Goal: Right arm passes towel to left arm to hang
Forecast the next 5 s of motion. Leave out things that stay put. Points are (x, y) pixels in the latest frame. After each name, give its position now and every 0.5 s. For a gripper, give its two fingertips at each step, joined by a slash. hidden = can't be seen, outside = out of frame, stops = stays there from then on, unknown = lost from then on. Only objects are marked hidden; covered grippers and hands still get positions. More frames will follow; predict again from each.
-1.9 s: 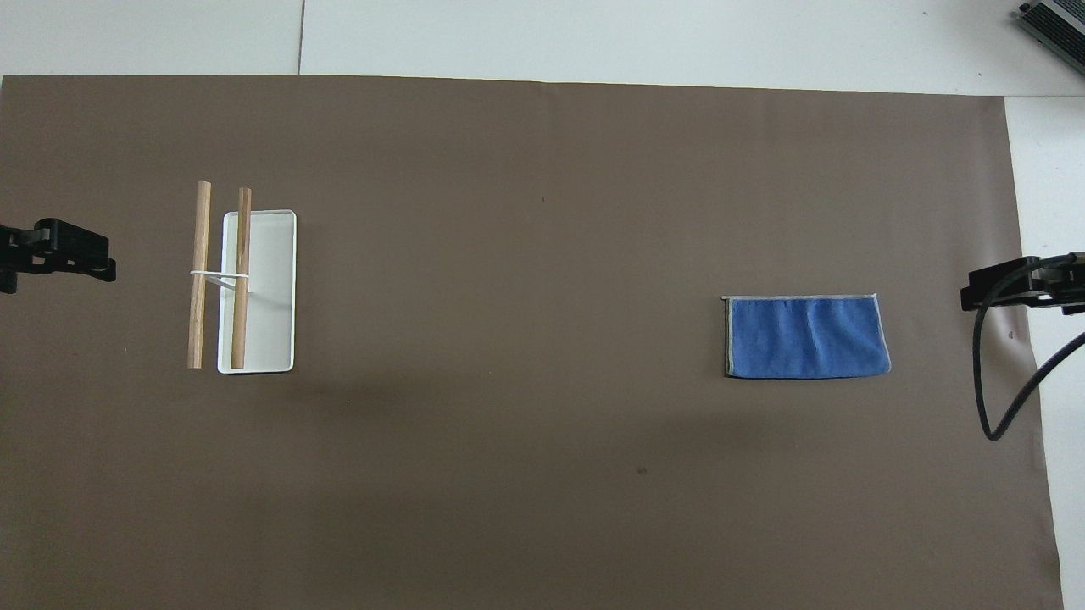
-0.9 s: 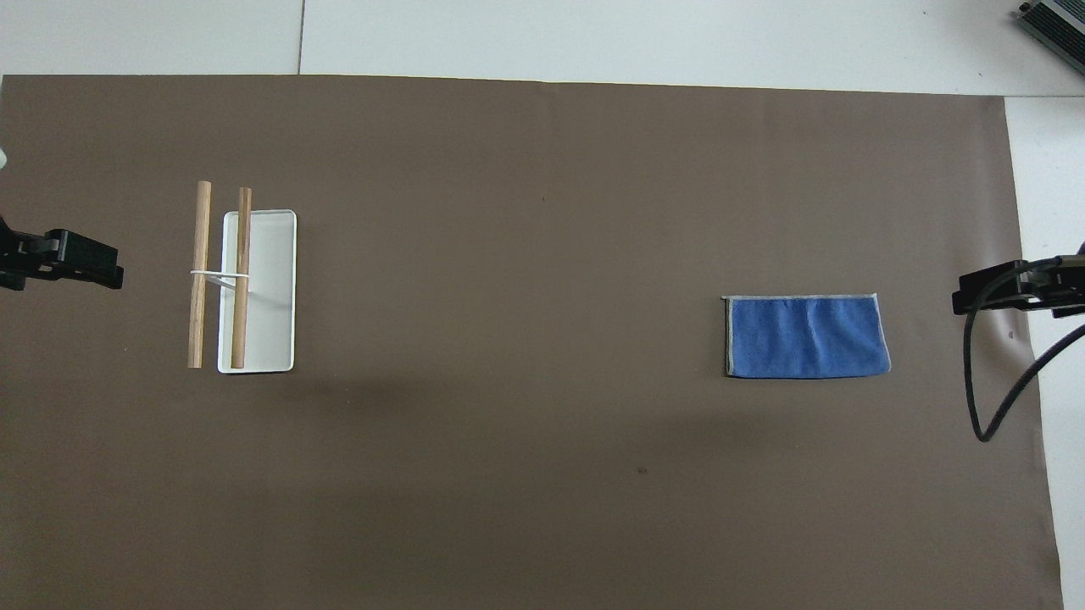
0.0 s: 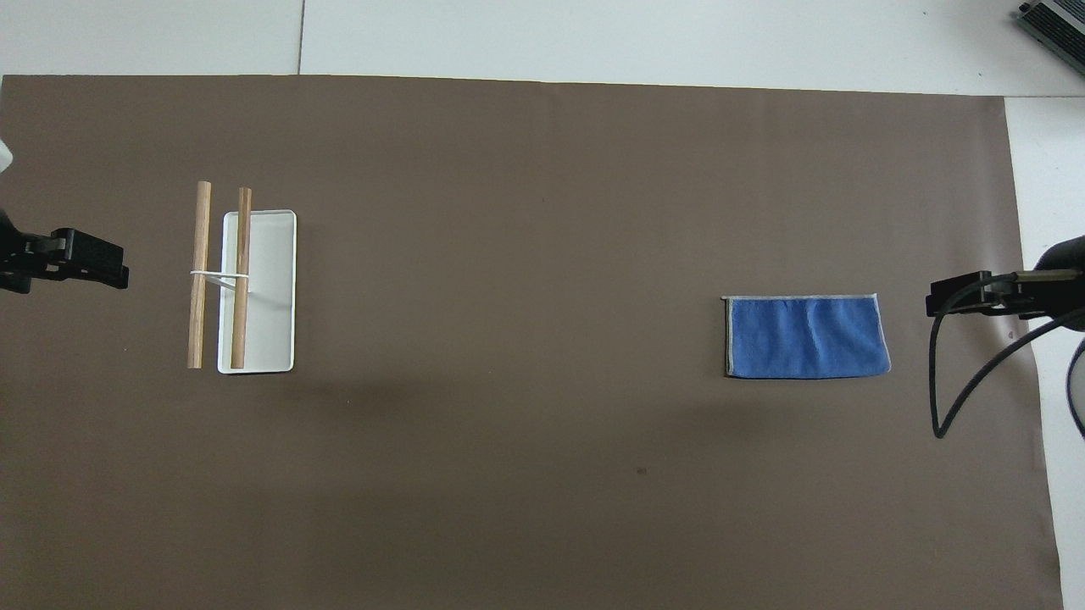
blue towel: (807, 337) (807, 337) (807, 337) (807, 337) (808, 336) (793, 328) (770, 306) (714, 258) (654, 226) (571, 213) (488, 231)
robot's left gripper: (122, 277)/(32, 282) (121, 277)/(30, 282) (113, 276)/(22, 283) (113, 276)/(22, 283) (114, 276)/(23, 283) (114, 270)/(23, 277) (114, 266)/(23, 273) (194, 225)/(107, 246) (247, 178)/(193, 243) (304, 166)/(274, 245) (381, 180)/(368, 261)
robot's right gripper: (1021, 309)/(934, 306) (923, 312)/(854, 312) (869, 313)/(809, 317) (857, 323)/(799, 329) (847, 328)/(796, 334) (812, 325)/(802, 325) (787, 302)/(778, 302) (728, 252)/(718, 250) (666, 223)/(660, 216) (594, 207)/(591, 196) (507, 229)/(507, 217)

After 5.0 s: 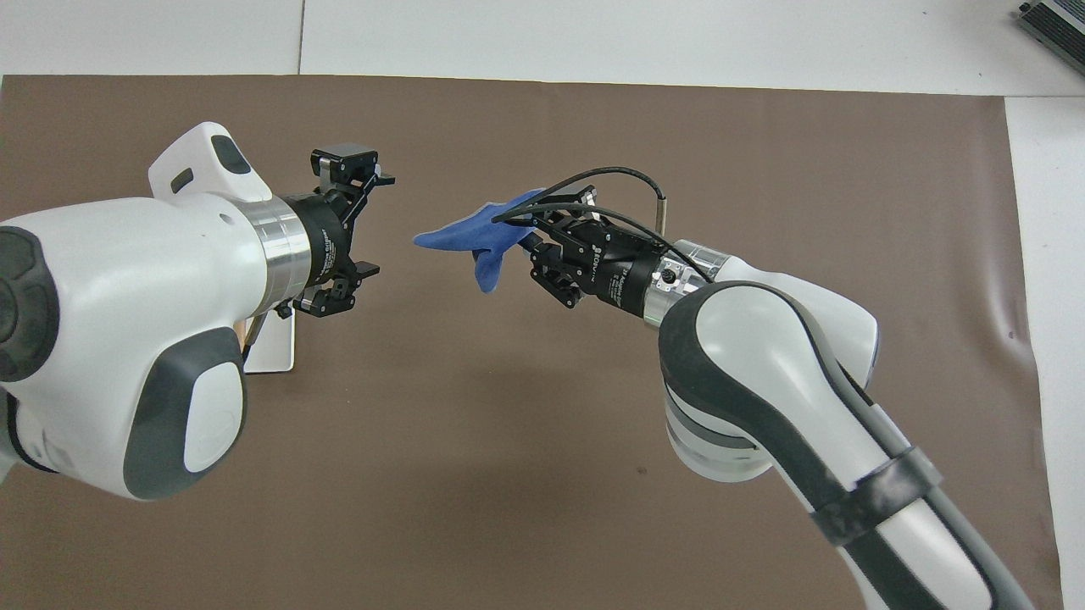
blue towel: (483, 232) (455, 246) (453, 247) (454, 247) (365, 267) (288, 252) (227, 247) (210, 253) (220, 262) (225, 266) (224, 280)
robot's left gripper: (383, 181)/(370, 262) (415, 200)/(404, 274) (420, 218)/(415, 255) (414, 243)/(413, 245) (355, 222)/(355, 224) (259, 201)/(259, 203) (161, 199)/(161, 200) (121, 233)/(120, 234) (148, 278)/(147, 279) (167, 299)/(163, 309) (161, 279)/(133, 330)
robot's right gripper: (507, 228)/(506, 216) (482, 239)/(483, 227) (479, 241)/(479, 229) (481, 240)/(481, 228) (520, 247)/(521, 199) (611, 237)/(584, 191) (725, 218)/(671, 203) (830, 232)/(762, 229) (952, 266)/(870, 256) (997, 309)/(906, 299) (998, 303)/(907, 293)

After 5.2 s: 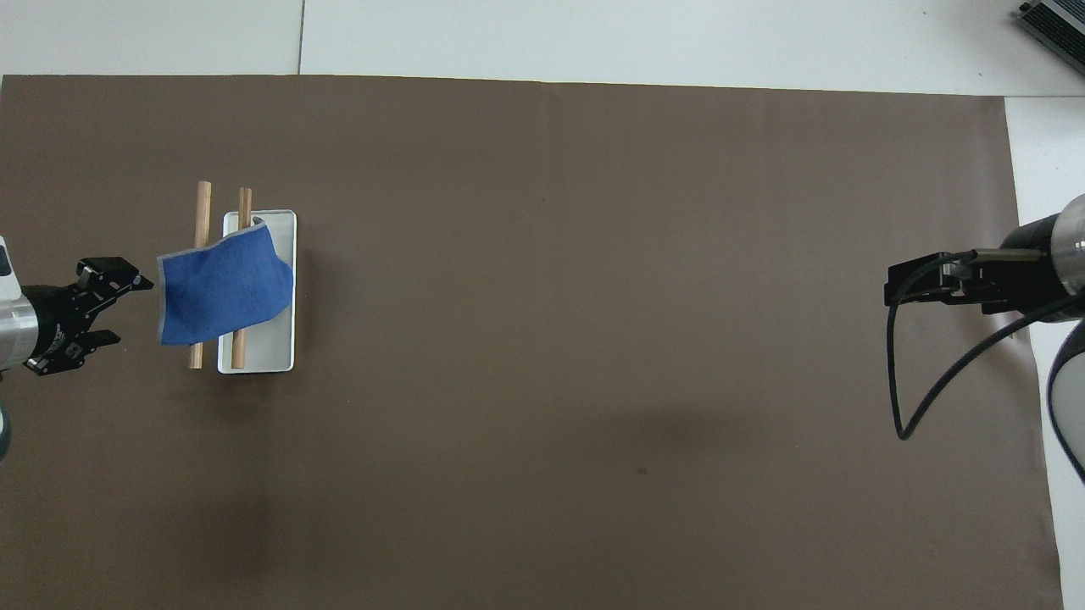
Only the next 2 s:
robot's left gripper: (146, 283)/(116, 332) (133, 303)/(95, 341) (76, 280)/(30, 318) (44, 289)/outside (85, 310)/(6, 328)
robot's right gripper: (982, 303)/(890, 295) (981, 302)/(890, 295) (1013, 303)/(922, 291) stops

